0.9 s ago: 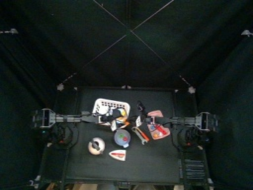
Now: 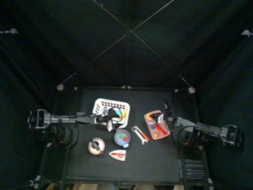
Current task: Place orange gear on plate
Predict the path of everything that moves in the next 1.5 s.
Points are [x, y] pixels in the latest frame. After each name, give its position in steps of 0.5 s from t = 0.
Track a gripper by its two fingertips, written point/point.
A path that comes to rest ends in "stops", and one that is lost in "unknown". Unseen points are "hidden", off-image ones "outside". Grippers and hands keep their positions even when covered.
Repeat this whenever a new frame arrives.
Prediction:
right gripper: [147, 119]/[147, 115] [151, 119]/[152, 115] [155, 119]/[156, 114] [154, 118]/[156, 114]

